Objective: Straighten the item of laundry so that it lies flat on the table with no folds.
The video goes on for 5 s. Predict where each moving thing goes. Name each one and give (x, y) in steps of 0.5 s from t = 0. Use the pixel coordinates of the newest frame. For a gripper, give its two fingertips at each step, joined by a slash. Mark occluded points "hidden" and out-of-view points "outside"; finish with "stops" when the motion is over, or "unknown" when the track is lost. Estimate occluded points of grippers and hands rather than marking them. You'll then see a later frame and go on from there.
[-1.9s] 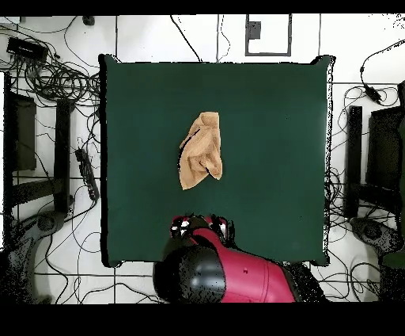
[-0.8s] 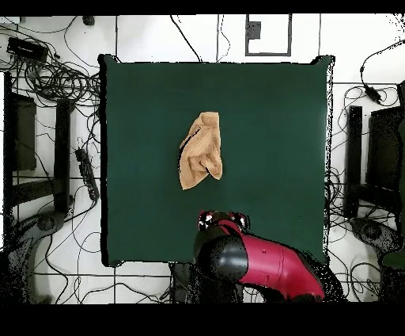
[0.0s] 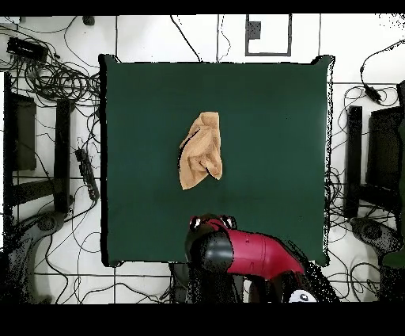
gripper: (207, 217)/(220, 217) (201, 208)/(215, 208) (197, 195)/(211, 194) (203, 175)/(217, 174) (207, 158)/(222, 157) (208, 153)/(221, 152) (206, 160)/(220, 159) (212, 169)/(225, 168) (219, 173)/(231, 171) (222, 173)/(234, 172) (222, 176)/(235, 175)

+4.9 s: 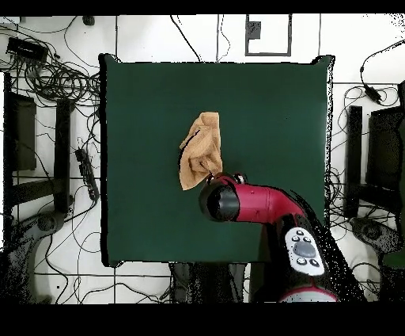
gripper: (222, 176)/(235, 175) (223, 172)/(236, 171) (213, 171)/(226, 170) (207, 174)/(220, 173) (205, 178)/(218, 177) (203, 174)/(216, 172) (202, 164)/(214, 162) (207, 165)/(219, 162) (207, 168)/(219, 166) (211, 171)/(215, 170) (216, 172)/(216, 172)

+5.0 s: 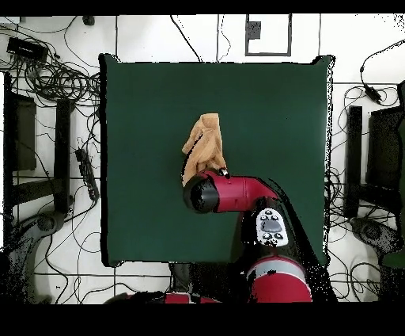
tan towel: (205, 155) (208, 162) (220, 179) (233, 189) (243, 207) (250, 230) (219, 245) (239, 225) (220, 209) (217, 208) (213, 209)
gripper: (216, 172)/(216, 172) (218, 175)/(218, 175) (222, 188)/(222, 188) (240, 201)/(240, 201) (263, 237)/(263, 237) (266, 260)/(266, 260) (235, 279)/(235, 279) (233, 257)/(233, 257) (229, 239)/(229, 239) (219, 213)/(219, 213) (212, 196)/(212, 196)

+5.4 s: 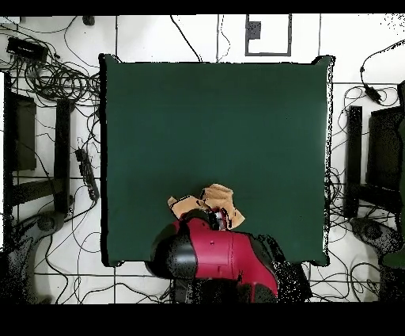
tan towel: (210, 210) (210, 208) (203, 202) (196, 198) (188, 198) (186, 197) (187, 197) (188, 197) (184, 193) (181, 184) (192, 173)
gripper: (214, 208)/(214, 208) (221, 198)/(221, 198) (198, 170)/(198, 170) (166, 171)/(166, 171) (142, 180)/(142, 180) (140, 197)/(140, 197) (167, 189)/(167, 189) (182, 174)/(182, 174) (159, 171)/(159, 171) (166, 154)/(166, 154) (193, 142)/(193, 142)

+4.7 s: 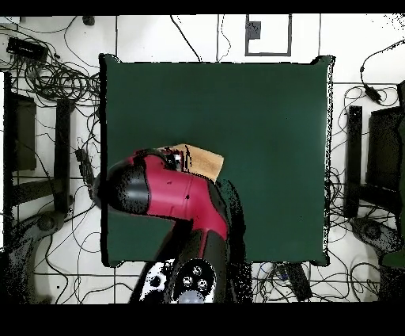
tan towel: (184, 179) (195, 171) (202, 163) (213, 158) (229, 156) (240, 157) (248, 160) (258, 167) (258, 166) (256, 164) (255, 164)
gripper: (175, 149)/(175, 149) (197, 141)/(197, 141) (224, 135)/(224, 135) (268, 151)/(268, 151) (287, 169)/(287, 169) (299, 180)/(299, 180) (301, 194)/(301, 194) (302, 210)/(302, 210) (302, 202)/(303, 202) (284, 195)/(296, 198) (281, 195)/(294, 198)

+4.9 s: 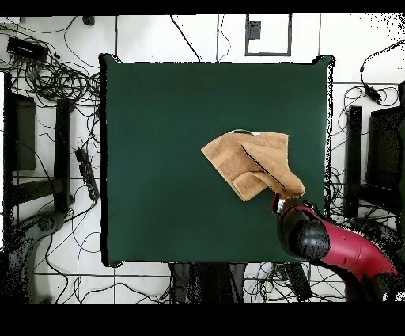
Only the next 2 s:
gripper: (281, 194)/(294, 197) (283, 214)/(298, 217) (288, 220)/(303, 225) (270, 209)/(285, 213) (256, 207)/(270, 210)

